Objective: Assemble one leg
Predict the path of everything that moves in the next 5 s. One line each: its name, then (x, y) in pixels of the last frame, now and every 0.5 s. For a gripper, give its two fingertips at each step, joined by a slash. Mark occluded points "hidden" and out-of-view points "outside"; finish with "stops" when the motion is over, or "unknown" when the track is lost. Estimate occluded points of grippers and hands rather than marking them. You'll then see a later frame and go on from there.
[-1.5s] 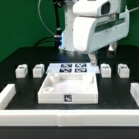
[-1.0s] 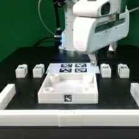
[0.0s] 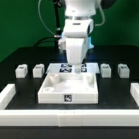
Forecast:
white square tabletop: (69, 88) (69, 88) (69, 88) (69, 89) (85, 92) (100, 96) (108, 99) stops
gripper: (80, 71)/(83, 64) (76, 83)/(76, 75) (76, 81)/(76, 77) (76, 79)/(76, 79) (83, 82)/(83, 81) (106, 86)/(106, 85) (108, 89)/(108, 88) (109, 91)/(107, 86) (109, 93)/(106, 84) (108, 90)/(106, 81) (113, 67)/(121, 61)

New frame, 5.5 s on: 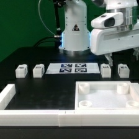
white tagged table leg: (124, 71) (124, 71) (124, 71) (124, 71) (124, 71) (124, 71) (122, 63) (119, 51) (122, 51) (133, 52) (135, 61)
gripper: (115, 65)/(132, 61) (119, 64)/outside (118, 65)/(138, 64) (117, 64)/(136, 64) (117, 69)/(135, 69) (121, 69)/(131, 69) (122, 69)/(130, 69) (115, 45)/(124, 44) (115, 48)/(125, 47) (126, 44)/(138, 43) (129, 50)/outside

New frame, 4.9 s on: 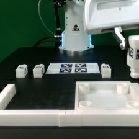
white tagged table leg: (136, 56) (134, 76) (135, 84) (135, 89) (134, 90) (131, 90) (130, 90) (130, 90) (130, 90) (131, 90) (134, 90)
gripper: (128, 46)/outside (127, 70)/outside (128, 77)/outside (127, 80)/outside (127, 82)/outside (120, 83)/outside (119, 83)/outside (113, 76)/outside (117, 80)/outside (123, 84)/outside (127, 83)/outside

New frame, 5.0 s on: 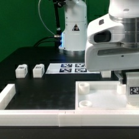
gripper: (127, 83)/outside (128, 83)/outside (128, 83)/outside (130, 82)/outside (134, 81)/outside (125, 81)/outside (125, 83)/outside (133, 82)/outside (133, 83)/outside (131, 82)/outside (125, 84)/outside

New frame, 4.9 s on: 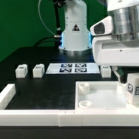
gripper: (127, 83)/outside (124, 87)/outside (129, 86)/outside (127, 85)/(136, 88) (126, 84)/(133, 89) (122, 85)/outside (120, 87)/outside (128, 86)/outside (130, 85)/(136, 90) (126, 86)/outside (119, 88)/outside

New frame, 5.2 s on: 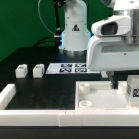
gripper: (118, 89)/outside (127, 88)/outside (129, 87)/(135, 92) (131, 86)/(133, 93) (127, 83)/outside (123, 87)/outside (129, 88)/outside (126, 87)/(134, 91) (132, 85)/(131, 90) (133, 84)/(131, 91) outside

